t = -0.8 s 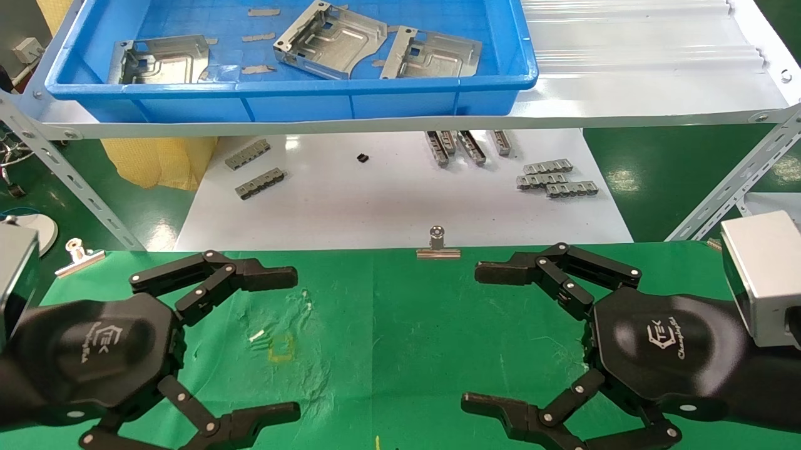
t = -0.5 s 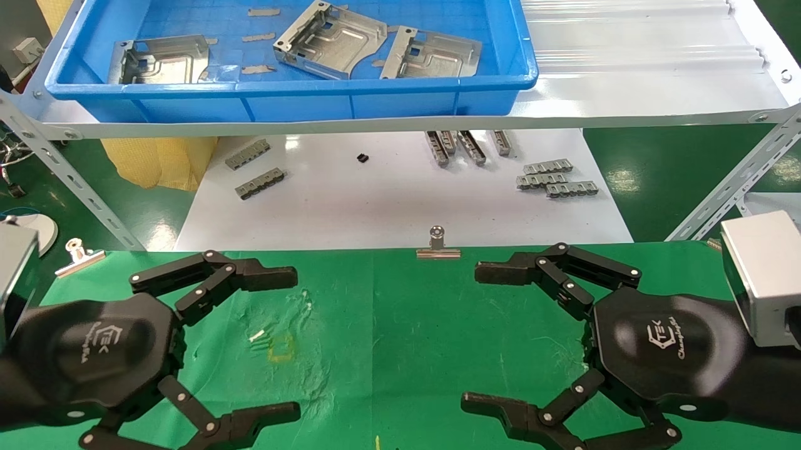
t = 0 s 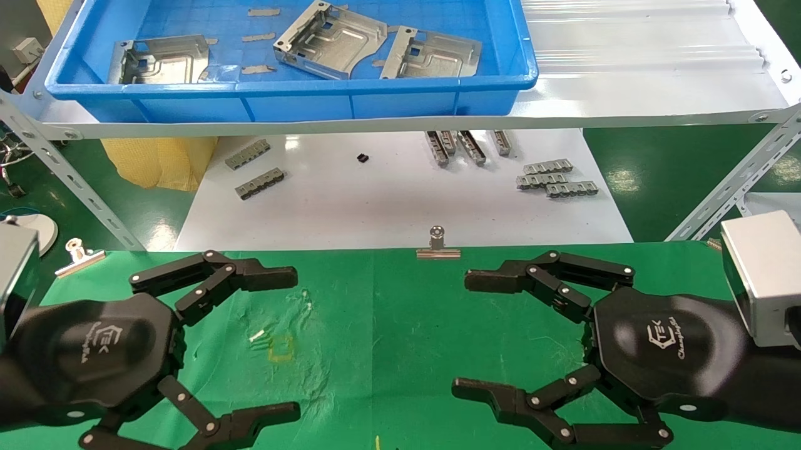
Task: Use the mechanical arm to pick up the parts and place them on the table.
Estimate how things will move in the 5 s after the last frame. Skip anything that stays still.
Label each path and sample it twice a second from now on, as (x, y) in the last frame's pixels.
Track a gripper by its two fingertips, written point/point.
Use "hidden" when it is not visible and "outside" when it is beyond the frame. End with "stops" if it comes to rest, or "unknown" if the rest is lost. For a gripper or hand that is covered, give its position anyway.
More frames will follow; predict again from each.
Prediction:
stamped metal plate: (332, 40) (332, 40) (332, 40) (332, 40) (332, 40) (332, 40) (332, 40) (332, 40) (331, 34) (347, 9) (327, 128)
robot's left gripper: (301, 386)/(296, 278) (301, 386)/(296, 278) (301, 384)/(296, 276) (299, 232)/(281, 143) (318, 26)/outside (326, 5)/outside (327, 24)/outside (324, 25)/(297, 8) (318, 4)/outside outside (335, 102)/(333, 90)
robot's right gripper: (508, 374)/(509, 289) (497, 352)/(498, 304) (493, 333)/(494, 320) (493, 329)/(493, 324) (493, 329)/(493, 324) (493, 329)/(493, 324) (494, 339)/(495, 315) (501, 362)/(502, 297) (512, 380)/(512, 285) stops

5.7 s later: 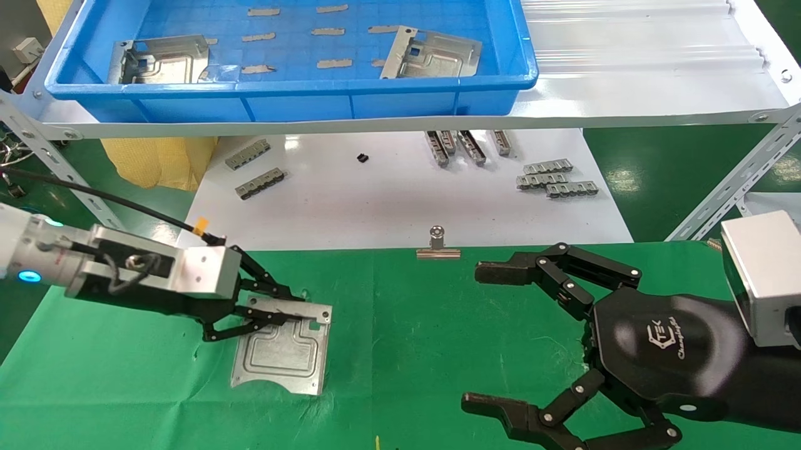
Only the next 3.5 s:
robot's left gripper: (303, 298)/(304, 289) (302, 302)/(303, 292) (309, 285)/(306, 262) (312, 289)/(304, 244) (317, 290)/(305, 233) (315, 296)/(301, 231) (307, 328)/(296, 246) (300, 395)/(297, 283)

